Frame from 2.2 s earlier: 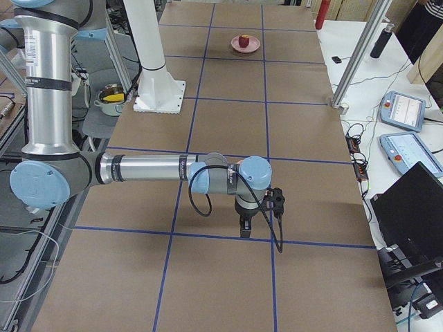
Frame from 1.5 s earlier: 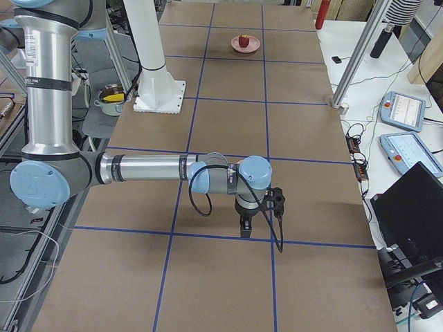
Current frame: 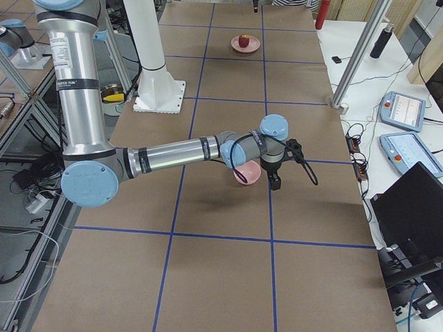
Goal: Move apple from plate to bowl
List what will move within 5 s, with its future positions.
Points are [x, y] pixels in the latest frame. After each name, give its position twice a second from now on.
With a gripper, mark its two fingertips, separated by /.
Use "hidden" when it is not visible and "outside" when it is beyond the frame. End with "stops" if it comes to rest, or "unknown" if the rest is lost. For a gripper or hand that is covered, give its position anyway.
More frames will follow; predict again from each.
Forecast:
robot's left gripper: [255, 3]/[255, 10] [256, 8]/[256, 14] [256, 9]/[257, 15] [256, 9]/[257, 15] [254, 15]/[255, 22] [251, 23]/[251, 29] [250, 26]/[250, 33] [250, 30]/[250, 37] [248, 32]/[248, 39] [245, 36]/[245, 43] [244, 37]/[244, 43]
robot's right gripper: [266, 169]/[274, 188] [258, 169]/[265, 187] [249, 170]/[256, 186] [249, 175]/[252, 181] [257, 160]/[257, 160] [265, 138]/[265, 138] [270, 121]/[270, 122] [272, 115]/[272, 116] [271, 114]/[271, 115] stops

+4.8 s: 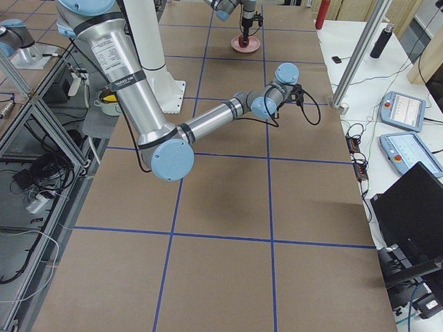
red apple: [244, 41] [245, 39] [247, 37] [249, 36] [251, 37] [252, 40] [252, 50] [253, 60] hidden hidden hidden
robot's left gripper: [244, 37]/[244, 44] [243, 35]/[243, 41] [246, 32]/[246, 39] [250, 34]/[252, 40] [252, 34]/[253, 41] [252, 34]/[253, 41] [252, 40]/[255, 47] [252, 55]/[256, 61] [256, 74]/[260, 81] [258, 81]/[262, 89] [256, 86]/[260, 94]
robot's right gripper: [269, 112]/[270, 113] [267, 109]/[267, 110] [266, 102]/[266, 103] [267, 99]/[267, 99] [262, 100]/[263, 100] [260, 99]/[261, 100] [265, 91]/[267, 102] [272, 98]/[273, 111] [269, 112]/[270, 125] [267, 115]/[268, 128] [266, 115]/[267, 128]

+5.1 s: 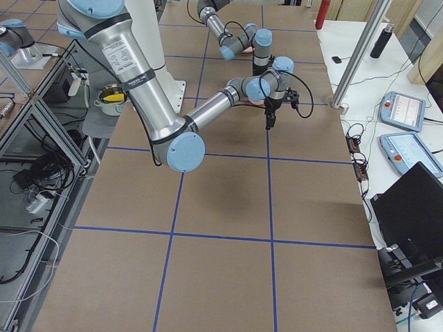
robot's left gripper: [256, 87]/[259, 95] [256, 86]/[260, 95] [259, 77]/[264, 86] [266, 46]/[268, 53] [271, 13]/[272, 21] outside outside outside outside outside outside
robot's right gripper: [266, 115]/[267, 128] [266, 114]/[267, 128] [267, 120]/[269, 134] [273, 139]/[277, 155] [276, 162]/[279, 179] [273, 184]/[273, 205] [261, 203]/[262, 226] [255, 211]/[254, 234] [254, 210]/[253, 233] stops

